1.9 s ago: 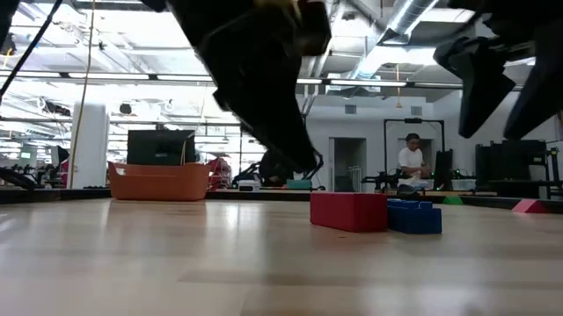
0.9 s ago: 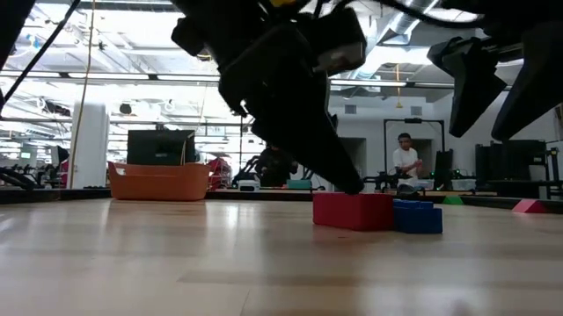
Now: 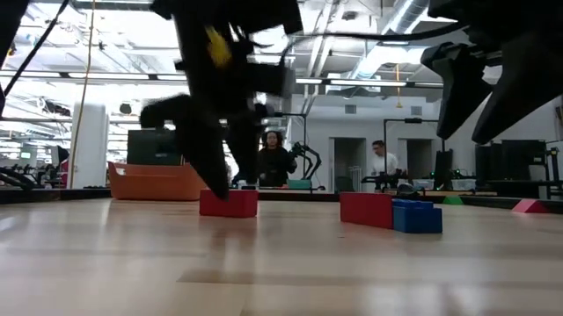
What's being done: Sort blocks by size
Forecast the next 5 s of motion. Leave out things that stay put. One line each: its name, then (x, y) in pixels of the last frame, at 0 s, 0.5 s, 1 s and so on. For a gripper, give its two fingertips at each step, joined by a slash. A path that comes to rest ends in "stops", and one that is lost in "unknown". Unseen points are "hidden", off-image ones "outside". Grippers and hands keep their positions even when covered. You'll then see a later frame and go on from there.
red rectangular block: (228, 203) (226, 204) (164, 118) hidden hidden hidden hidden hidden hidden hidden hidden
robot's left gripper: (251, 179)/(224, 192) (235, 205)/(214, 215) (179, 140)/(166, 135) outside outside outside outside outside (156, 40)/(134, 25) (254, 33)/(254, 34) (292, 57)/(296, 62)
robot's right gripper: (485, 142)/(446, 137) (482, 141)/(443, 136) (472, 141)/(438, 135) (479, 156)/(443, 147) (476, 154)/(443, 145) (478, 152)/(444, 144) (481, 155)/(447, 146) (489, 150)/(456, 141) (476, 74)/(455, 77) (456, 79)/(442, 79) (405, 87)/(400, 87)

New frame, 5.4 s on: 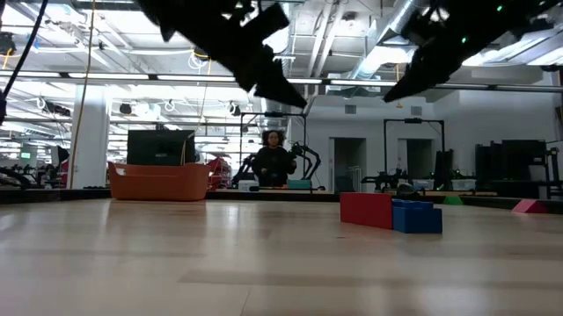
green triangular block: (453, 200) (453, 200) (453, 200) (453, 200) (453, 200) (453, 200) (453, 200) (451, 200) (448, 200) (444, 200) (434, 200)
robot's left gripper: (300, 95)/(305, 100) (300, 90)/(307, 94) (288, 93)/(298, 93) (285, 97)/(295, 96) (277, 89)/(288, 88) (266, 82)/(275, 80) (253, 65)/(259, 62) (249, 66)/(255, 62) (248, 69)/(253, 66) stops
robot's right gripper: (385, 98)/(384, 100) (390, 111)/(397, 115) (391, 141)/(400, 144) (428, 176)/(441, 173) (441, 192)/(453, 187) (439, 195)/(452, 189) (458, 202)/(464, 195) (454, 203)/(459, 196) (444, 207)/(447, 202) (425, 179)/(429, 175) (441, 198)/(448, 190)

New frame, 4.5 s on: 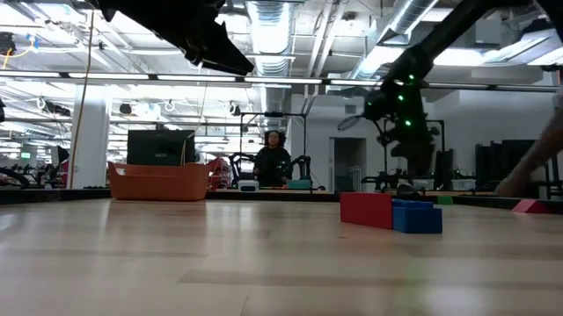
green triangular block: (445, 200) (434, 200) (423, 201) (413, 201) (413, 201) (413, 201) (408, 201) (404, 201) (401, 201) (401, 201) (409, 201)
robot's left gripper: (246, 71)/(252, 68) (246, 71)/(252, 68) (245, 74)/(250, 72) (243, 77)/(248, 75) (239, 83)/(244, 81) stops
robot's right gripper: (422, 178)/(426, 174) (441, 196)/(448, 188) (441, 203)/(448, 200) (406, 185)/(401, 181) (405, 186)/(418, 182) (406, 198)/(420, 196) (405, 202)/(419, 200) (410, 202)/(416, 202) (405, 178)/(406, 178) (396, 193)/(406, 192) (393, 201)/(411, 202)

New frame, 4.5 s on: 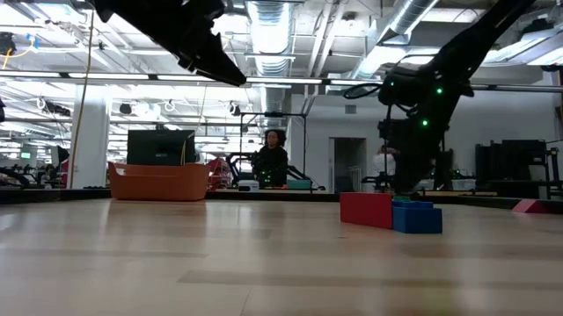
green triangular block: (401, 201) (409, 201) (418, 202) (426, 202) hidden hidden hidden hidden (431, 202) stops
plain wooden block: hidden hidden hidden hidden hidden (421, 204) (417, 199) (411, 192) (405, 184) (378, 150) (356, 122)
robot's left gripper: (241, 81)/(245, 80) (240, 83)/(244, 82) (238, 85)/(243, 83) (238, 86)/(242, 84) (238, 86)/(242, 84) (237, 87)/(241, 85) (237, 87)/(241, 86) (237, 86)/(241, 85) (238, 87)/(242, 85) (294, 122)/(291, 135) (345, 113)/(341, 132)
robot's right gripper: (396, 193)/(406, 192) (393, 201)/(411, 202) (403, 204)/(421, 203) (415, 198)/(432, 197) (427, 202)/(446, 200) (420, 203)/(437, 200) (421, 206)/(438, 204) (420, 214)/(429, 213) (411, 190)/(414, 191) (364, 132)/(362, 141) (364, 122)/(360, 133)

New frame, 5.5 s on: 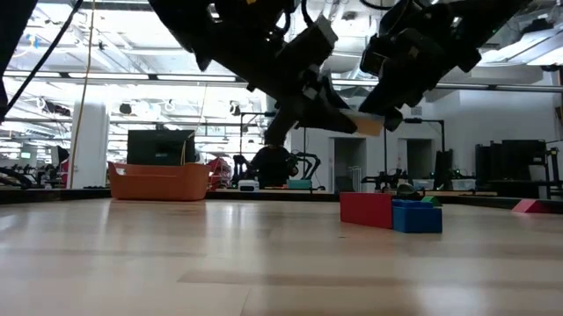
red rectangular block: (366, 211) (366, 211) (366, 211) (366, 211) (366, 211) (366, 211) (366, 211) (366, 211) (357, 209) (342, 207) (346, 198)
robot's left gripper: (354, 121)/(354, 125) (174, 116)/(167, 113) outside outside (58, 114)/(53, 102) (241, 119)/(240, 118) (323, 157)/(312, 162) (372, 172)/(357, 179) (366, 182)/(349, 188) (363, 200)/(347, 208) (355, 211)/(345, 216)
robot's right gripper: (357, 111)/(353, 127) (370, 131)/(368, 142) (364, 134)/(364, 143) (365, 136)/(365, 144) (374, 145)/(371, 156) (398, 139)/(388, 152) (456, 182)/(451, 190) (500, 174)/(489, 184) (491, 175)/(480, 184) stops

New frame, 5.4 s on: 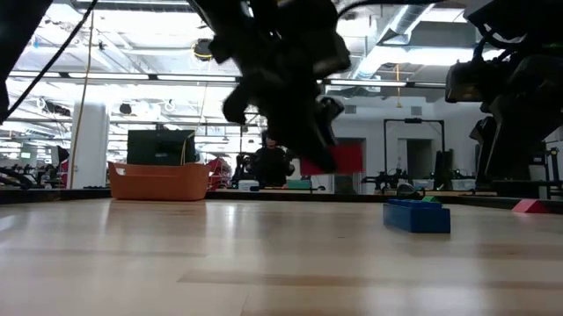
red triangular block: (530, 206) (530, 206) (530, 206) (530, 206) (530, 206) (530, 206) (528, 206) (495, 203) (349, 163) (258, 146) (185, 133)
robot's left gripper: (340, 171)/(333, 172) (178, 81)/(171, 68) outside outside (196, 113)/(189, 121) (218, 161)/(208, 172) (199, 149)/(190, 158) (194, 132)/(187, 139) (192, 124)/(188, 132) (158, 96)/(163, 102) (152, 86)/(158, 89)
robot's right gripper: (492, 176)/(481, 185) (451, 170)/(447, 174) (406, 151)/(403, 155) (426, 160)/(422, 164) (503, 180)/(502, 173) (543, 200)/(525, 196) (559, 213)/(536, 208) (520, 208)/(509, 205) (352, 171)/(351, 174) (218, 137)/(221, 141) (174, 131)/(181, 136)

